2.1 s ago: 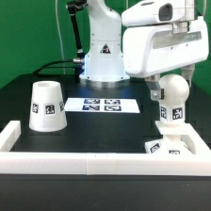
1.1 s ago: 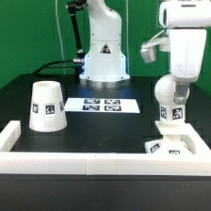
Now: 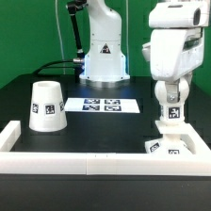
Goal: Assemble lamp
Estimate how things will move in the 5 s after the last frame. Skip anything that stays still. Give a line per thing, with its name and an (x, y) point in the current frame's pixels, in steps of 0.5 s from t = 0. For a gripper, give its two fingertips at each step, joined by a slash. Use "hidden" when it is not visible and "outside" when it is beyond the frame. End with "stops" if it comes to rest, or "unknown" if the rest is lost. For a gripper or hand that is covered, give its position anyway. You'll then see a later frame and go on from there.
white lamp base: (171, 144) (169, 139) (169, 139) (167, 136) (165, 132) (164, 131) stops
white lamp bulb: (172, 98) (176, 96) (173, 96) (172, 95) (169, 92) (167, 91) (168, 92) (168, 92) (168, 91) (166, 91) (166, 91)
gripper: (175, 101)/(184, 94) (170, 99)/(195, 95) (170, 99)/(198, 97) (171, 98)/(200, 98) (177, 96)/(201, 99) (174, 96)/outside (174, 95)/outside (180, 94)/(206, 87) (181, 90)/(189, 82) (180, 91)/(183, 82) (180, 88)/(181, 81)

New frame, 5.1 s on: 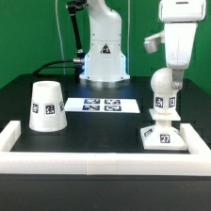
white lamp base: (164, 131) (164, 131) (165, 132) (165, 133) (166, 132) (166, 132) (166, 133) (167, 134) (167, 135) (166, 134) (166, 134)
gripper: (178, 88)/(179, 81) (170, 89)/(167, 82) (170, 93)/(167, 87) (167, 94)/(169, 87) (160, 93)/(177, 88) (155, 92)/(180, 89) (151, 90)/(181, 90) (154, 91)/(182, 93) (158, 90)/(182, 94) (166, 89)/(176, 97) (170, 87)/(175, 97)

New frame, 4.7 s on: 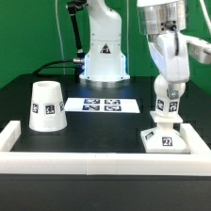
gripper: (167, 88)/(173, 97) (169, 87)/(177, 97) (166, 85)/(187, 92) (160, 88)/(192, 90) (154, 91)/(190, 89) (154, 95)/(185, 88) (165, 95)/(183, 86) (173, 97)/(173, 87) (174, 98)/(164, 88) (171, 98)/(164, 90) (162, 98)/(168, 90)

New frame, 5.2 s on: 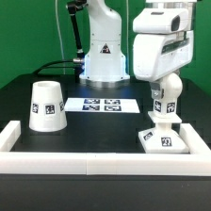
white lamp base: (164, 134) (165, 134) (166, 134) (166, 134) (167, 134) (166, 134) (162, 134) (160, 134) stops
white lamp bulb: (166, 94) (167, 94) (168, 94) (168, 95) (169, 94) (170, 94) (166, 94) (163, 94) stops
gripper: (159, 97)/(171, 90) (155, 96)/(176, 91) (153, 94)/(182, 92) (153, 93)/(183, 94) (157, 91)/(183, 95) (164, 90)/(180, 97) (168, 88)/(178, 97) (168, 88)/(181, 98) (170, 77)/(193, 84) (170, 76)/(194, 83) (150, 78)/(180, 85)

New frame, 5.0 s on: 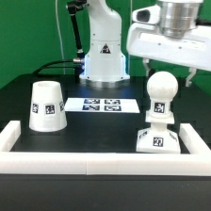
white conical lamp shade: (48, 107) (48, 107) (48, 107) (48, 107) (48, 107) (48, 107) (48, 107) (48, 107) (51, 107) (58, 102) (79, 89)
gripper: (150, 78)/(180, 85) (141, 79)/(171, 85) (107, 79)/(138, 82) (89, 78)/(120, 81) (56, 75)/(88, 76) (49, 77)/(81, 77) (50, 83)/(81, 84) (49, 91)/(80, 91) (57, 91)/(71, 91) (72, 90)/(74, 90) (96, 73)/(98, 73)

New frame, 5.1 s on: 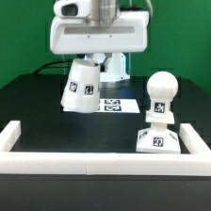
white conical lamp shade: (83, 86) (86, 80) (105, 62) (125, 49) (134, 42) (152, 31) (157, 47) (160, 66) (159, 77) (158, 85) (157, 87)
gripper: (101, 67)/(103, 67) (102, 65)/(104, 65) (129, 43)/(131, 42) (140, 35)/(142, 35) (157, 14)/(160, 14) (168, 11)/(171, 10) (173, 26)/(175, 26) (177, 46)/(180, 45) (176, 59)/(179, 58) (175, 67)/(177, 67) (173, 68)/(175, 68)

